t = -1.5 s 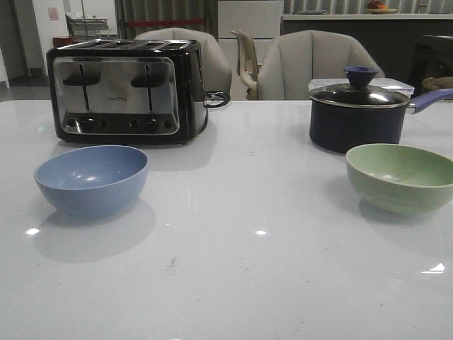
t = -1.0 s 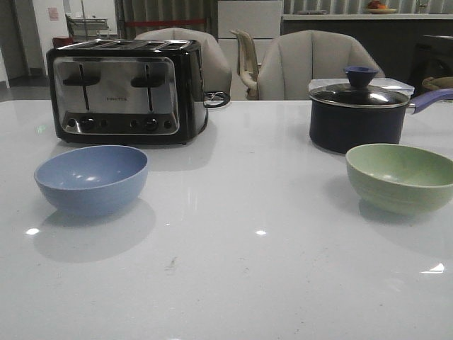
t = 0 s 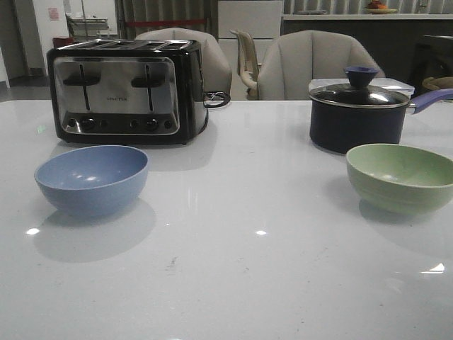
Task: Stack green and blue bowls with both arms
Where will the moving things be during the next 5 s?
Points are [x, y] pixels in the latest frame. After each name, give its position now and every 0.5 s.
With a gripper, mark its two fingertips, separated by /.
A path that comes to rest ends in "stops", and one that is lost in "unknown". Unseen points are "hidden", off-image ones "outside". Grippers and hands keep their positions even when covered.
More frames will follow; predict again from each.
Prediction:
green bowl: [401, 179] [401, 179] [401, 179] [401, 179] [401, 179] [347, 148] [292, 116] [215, 223] [210, 227] stops
robot's right gripper: outside outside outside [428, 146]/outside [411, 190]/outside [427, 158]/[443, 157] [321, 118]/[336, 117] [251, 221]/[266, 220] [240, 198]/[273, 195] [340, 113]/[377, 105] [440, 117]/outside

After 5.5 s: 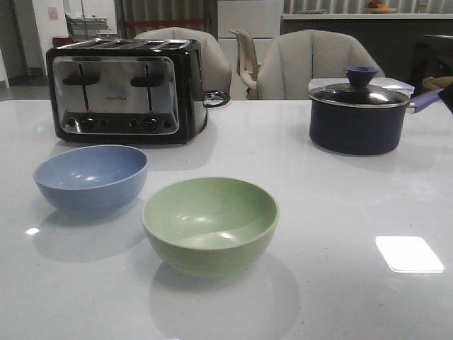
blue bowl: [91, 181] [91, 181] [91, 181] [124, 153] [158, 126] [197, 171] [207, 201] stops
robot's left gripper: outside outside/[48, 155] [39, 196]/[71, 199] [46, 180]/[57, 181] [93, 120]/[104, 120] [176, 169]/[187, 169] [161, 185]/[204, 189] [87, 27]/[139, 25] outside outside outside
robot's right gripper: [441, 118]/outside [441, 118]/outside [441, 118]/outside [441, 119]/outside [441, 119]/outside [441, 119]/outside [441, 119]/outside [441, 119]/outside [441, 119]/outside [446, 122]/outside outside

